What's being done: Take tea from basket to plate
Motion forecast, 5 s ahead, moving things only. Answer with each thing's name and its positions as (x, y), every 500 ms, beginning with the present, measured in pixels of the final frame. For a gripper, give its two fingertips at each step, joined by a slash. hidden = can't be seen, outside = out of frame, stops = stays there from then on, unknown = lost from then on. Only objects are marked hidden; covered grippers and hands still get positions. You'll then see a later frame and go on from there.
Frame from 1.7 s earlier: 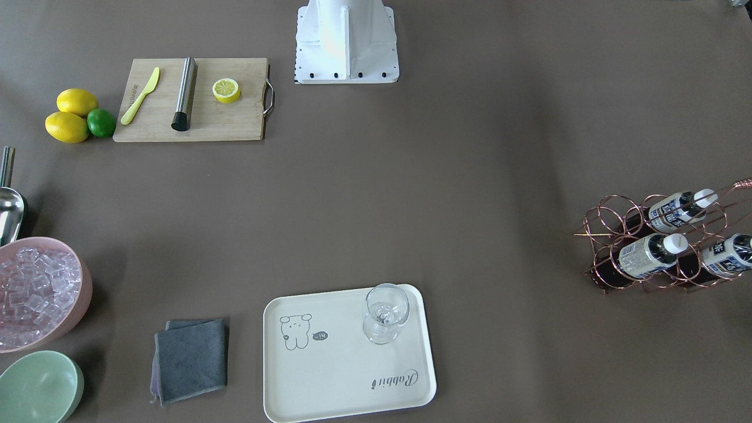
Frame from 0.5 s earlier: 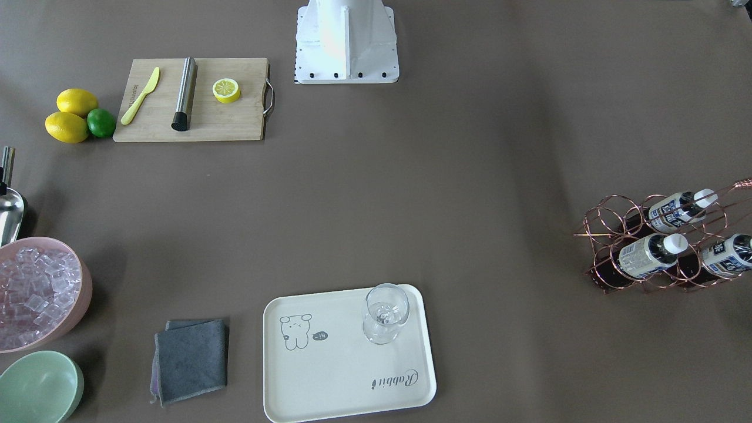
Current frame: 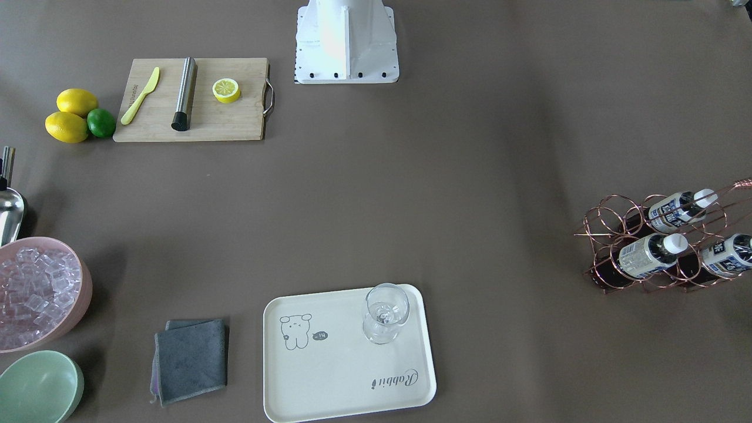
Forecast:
robot's left gripper: outside outside outside outside outside outside outside outside outside/(749, 170) outside outside
robot's right gripper: (4, 189)/outside outside outside outside outside outside outside outside outside outside (24, 146)/outside

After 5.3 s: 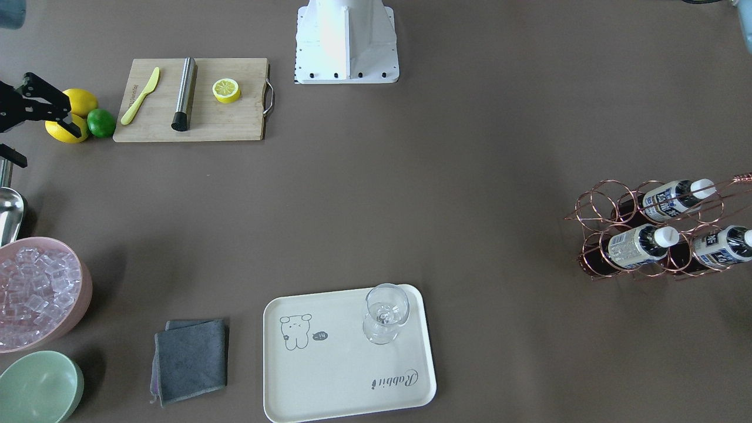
copper wire basket: (657, 228) (634, 231) (608, 225) (580, 213) (551, 205) (520, 205) (486, 195) (451, 185) (401, 168) (363, 156) (359, 155)
tea bottle with white cap: (629, 249) (607, 255) (581, 249) (553, 236) (520, 223) (477, 210) (443, 203) (409, 196) (361, 182) (325, 171) (320, 169)
tea bottle with white cap: (663, 202) (638, 205) (613, 197) (587, 184) (561, 176) (533, 178) (496, 166) (458, 155) (404, 138) (364, 126) (360, 128)
tea bottle with white cap: (714, 249) (695, 249) (669, 241) (640, 229) (608, 224) (570, 234) (536, 219) (502, 204) (451, 181) (411, 165) (405, 165)
robot's left gripper: outside (723, 191)/(715, 178) (699, 174)/(690, 161) (656, 165)/(647, 153) (631, 157)/(625, 144) (561, 139)/(557, 127) (491, 117)/(487, 106) (436, 94)/(432, 83) (392, 84)/(387, 74) (372, 85)/(368, 76) (369, 86)/(365, 77)
robot's right gripper: (82, 135)/(33, 164) (106, 146)/(59, 179) (99, 162)/(48, 193) (99, 162)/(49, 192) (97, 160)/(48, 189) (97, 160)/(48, 189) (98, 159)/(48, 189) (98, 158)/(49, 188) (100, 157)/(51, 188) (135, 160)/(93, 194) (195, 143)/(158, 182)

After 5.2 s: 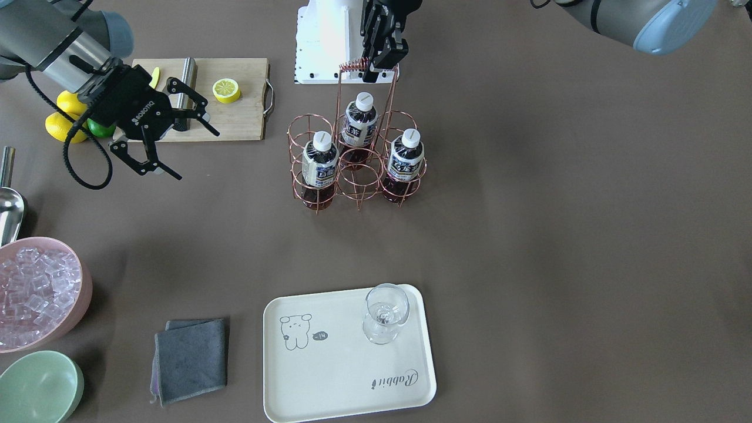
tea bottle with white cap: (318, 168) (318, 158) (318, 157) (318, 156) (318, 156) (318, 156) (318, 156) (318, 156) (318, 153) (318, 141) (307, 132)
tea bottle with white cap: (403, 165) (401, 155) stops
robot's right gripper: (220, 136)/(185, 176) (282, 115)/(252, 157) (313, 99)/(285, 140) (323, 96)/(297, 134) (327, 100)/(302, 135) (335, 111)/(310, 143) (335, 123)/(319, 143) (331, 128)/(321, 141) (331, 124)/(321, 138) (332, 96)/(321, 110) (308, 84)/(295, 100)

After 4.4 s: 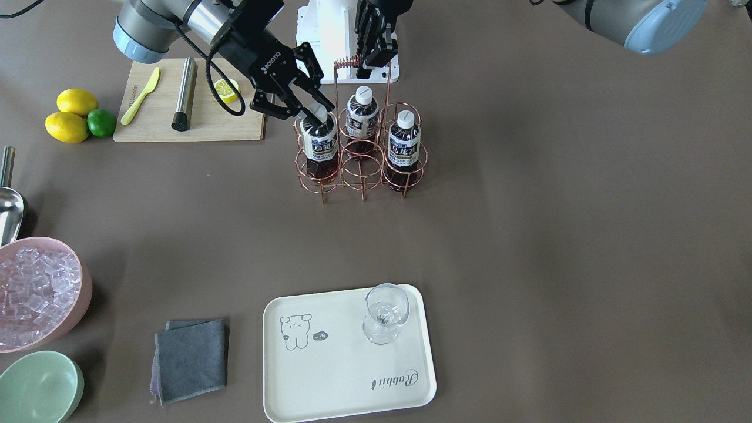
copper wire basket: (361, 146) (361, 146) (361, 146) (361, 146) (361, 147) (362, 150) (383, 153) (404, 156) (445, 161) (507, 168) (569, 176)
tea bottle with white cap: (320, 142) (309, 133) (303, 156) (306, 227) (309, 298) (310, 325) (311, 332) (311, 340) (312, 344) stops
tea bottle with white cap: (361, 119) (361, 119) (361, 119) (361, 119) (362, 120) (364, 122) (386, 126) (409, 129) (451, 135) (513, 143) (574, 151)
tea bottle with white cap: (403, 149) (403, 149) (403, 149) (404, 149) (404, 149) (409, 152) (432, 157) (455, 162) (498, 170) (559, 180) (619, 191)
robot's left gripper: (361, 83)/(358, 74) (360, 82)/(358, 73) (361, 82)/(358, 73) (361, 82)/(358, 73) (363, 83)/(360, 74) (370, 83)/(368, 74) (398, 89)/(394, 79) (463, 85)/(459, 76) (535, 81)/(530, 71) (621, 92)/(615, 82) (699, 133)/(693, 121)
robot's right gripper: (333, 101)/(321, 115) (315, 85)/(303, 101) (285, 99)/(270, 117) (301, 186)/(283, 203) (324, 271)/(305, 288) (321, 324)/(301, 341) (313, 346)/(294, 362) (336, 334)/(317, 349) (343, 338)/(324, 353) (359, 321)/(310, 358) (362, 316)/(308, 357)

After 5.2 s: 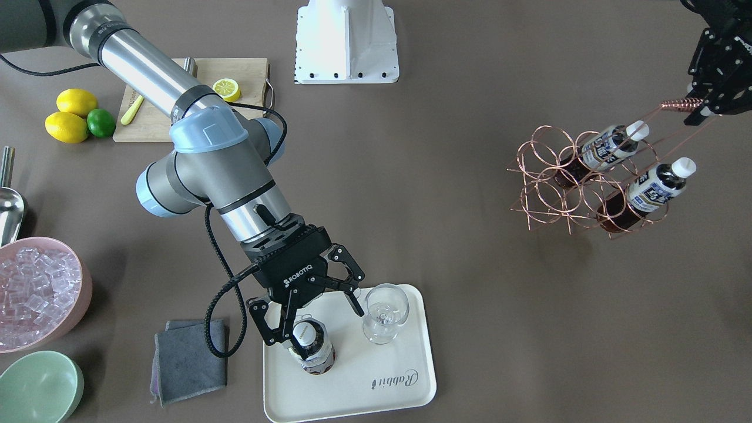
copper wire basket: (595, 179) (638, 210) (661, 223) (676, 227) (705, 248) (733, 269) (734, 257) (718, 244) (701, 244) (684, 245) (674, 248)
tea bottle with white cap: (600, 154) (646, 187) (673, 201) (690, 207) (715, 230) (741, 253) (744, 236) (729, 221) (710, 220) (692, 220) (677, 219)
tea bottle with white cap: (645, 195) (692, 232) (714, 251) (723, 261) hidden hidden hidden hidden hidden (740, 267) (730, 266)
robot's left gripper: (718, 151)/(713, 139) outside outside outside outside outside outside outside outside outside outside
robot's right gripper: (358, 314)/(302, 357) (329, 273)/(265, 318) (258, 202)/(194, 243) (87, 187)/(15, 221) (9, 149)/outside outside outside outside outside outside outside

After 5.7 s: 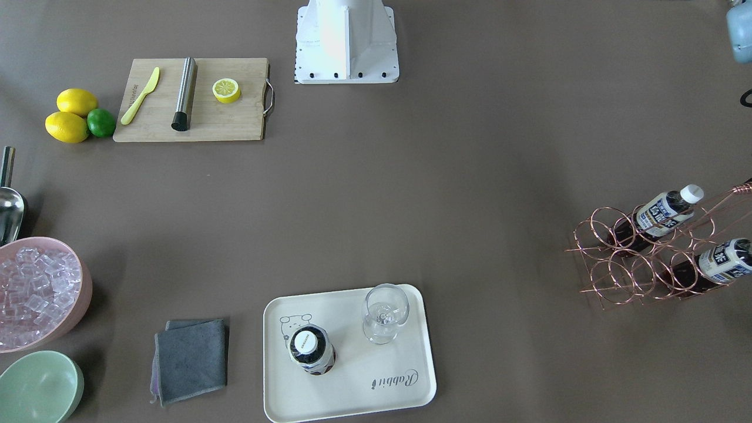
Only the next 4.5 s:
copper wire basket: (658, 253) (655, 244) (652, 236) (650, 228) (652, 235) stops
tea bottle with white cap: (717, 264) (713, 261) (709, 257) (705, 254) (713, 253) (705, 253) stops
robot's left gripper: outside/(749, 189) (745, 190)/(735, 179) (742, 190)/(733, 179) outside outside/(750, 174) outside/(729, 157) outside outside outside outside

